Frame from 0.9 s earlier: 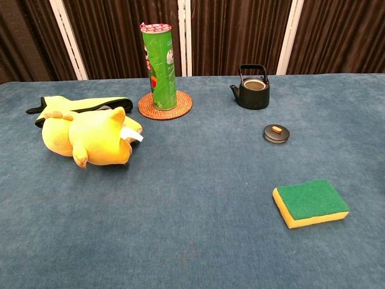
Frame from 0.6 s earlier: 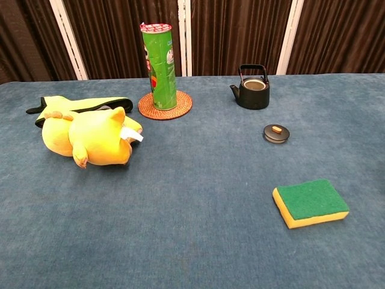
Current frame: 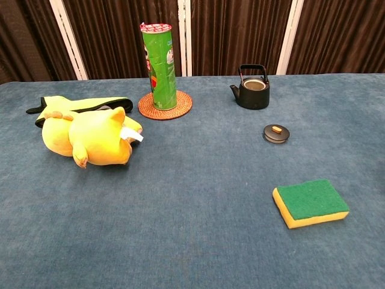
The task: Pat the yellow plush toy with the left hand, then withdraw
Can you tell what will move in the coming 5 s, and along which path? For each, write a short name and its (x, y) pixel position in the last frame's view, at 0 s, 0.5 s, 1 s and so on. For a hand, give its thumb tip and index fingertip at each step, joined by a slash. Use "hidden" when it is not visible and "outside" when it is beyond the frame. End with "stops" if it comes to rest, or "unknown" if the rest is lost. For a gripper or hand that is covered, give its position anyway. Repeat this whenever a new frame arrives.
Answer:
yellow plush toy: (91, 137) (91, 137) (91, 137) (91, 137) (91, 137) (103, 143) (98, 139) (95, 137) (92, 136) (92, 136) (97, 139)
left robot hand: outside outside outside (25, 102)/(59, 80) (63, 119)/(93, 101) (88, 135)/(117, 114) (78, 126)/(107, 106) (83, 123)/(113, 104) (81, 130)/(110, 107) (51, 120)/(81, 100) (64, 128)/(94, 106)

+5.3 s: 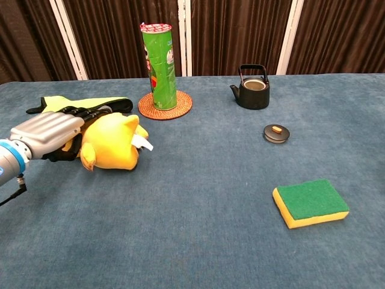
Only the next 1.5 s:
yellow plush toy: (100, 141) (102, 142) (93, 137) (93, 137)
left robot hand: (79, 135)/(108, 112) (91, 130)/(123, 108) (71, 120)/(105, 97) outside

